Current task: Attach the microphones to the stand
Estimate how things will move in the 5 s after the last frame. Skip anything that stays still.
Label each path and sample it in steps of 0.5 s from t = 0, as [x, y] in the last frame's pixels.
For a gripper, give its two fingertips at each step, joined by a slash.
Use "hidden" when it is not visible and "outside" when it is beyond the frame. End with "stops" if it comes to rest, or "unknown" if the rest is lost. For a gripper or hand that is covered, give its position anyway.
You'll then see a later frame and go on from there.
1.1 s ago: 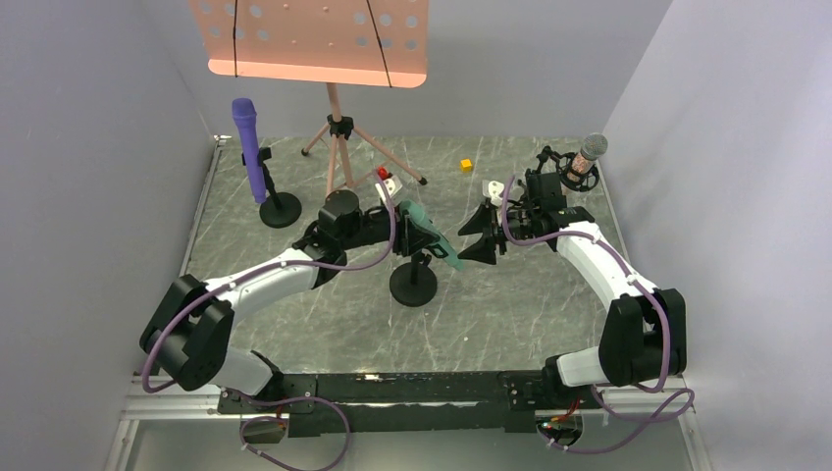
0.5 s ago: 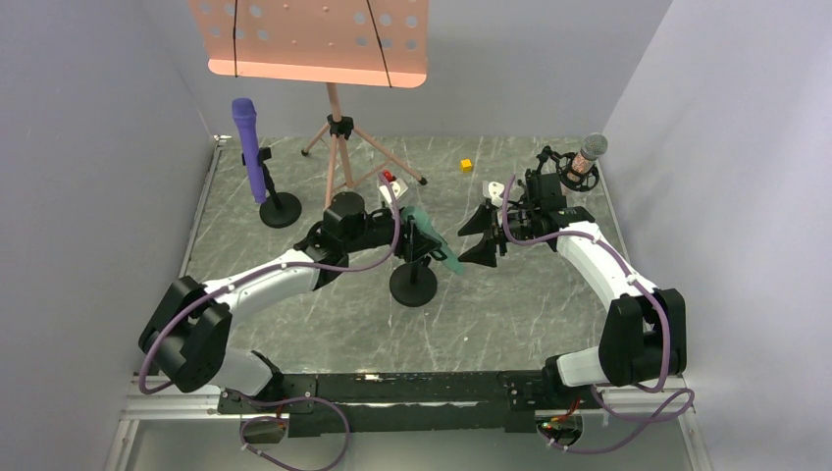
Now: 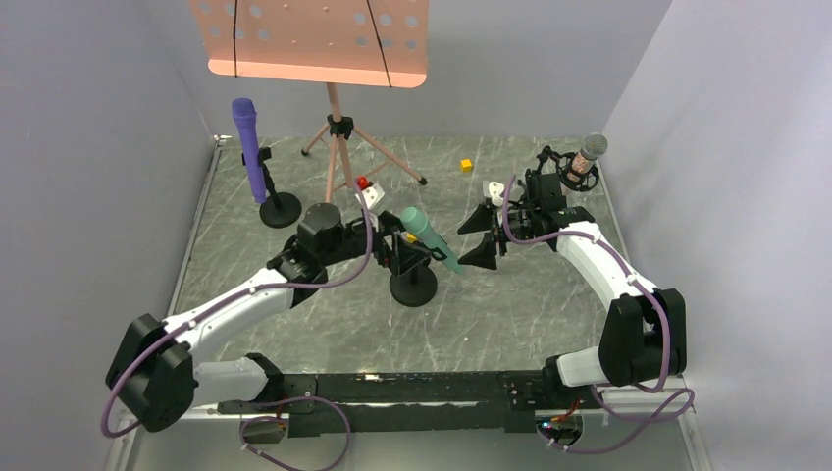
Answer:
mint green microphone: [432, 238] [432, 238] [432, 239] [460, 236] [544, 228] [615, 230] [626, 240] stops
black round-base microphone stand: [415, 278] [415, 278] [415, 278] [443, 275] [524, 266] [584, 261] stops
robot's left gripper: [411, 227]/[430, 253] [345, 223]/[373, 246] [314, 244]/[346, 268] [312, 244]/[345, 268] [311, 243]/[344, 267] [311, 243]/[344, 267] [311, 243]/[344, 267] [308, 242]/[342, 265] [293, 224]/[325, 232] [270, 236]/[307, 242] [275, 243]/[311, 248]
robot's right gripper: [458, 260]/[458, 232] [445, 259]/[444, 227] [430, 265]/[428, 241] [441, 261]/[440, 246] [545, 240]/[554, 231] [597, 234]/[609, 228] [602, 232]/[630, 219] [620, 182]/[665, 163] [483, 205]/[505, 175] [478, 238]/[510, 219] [487, 228]/[522, 214]

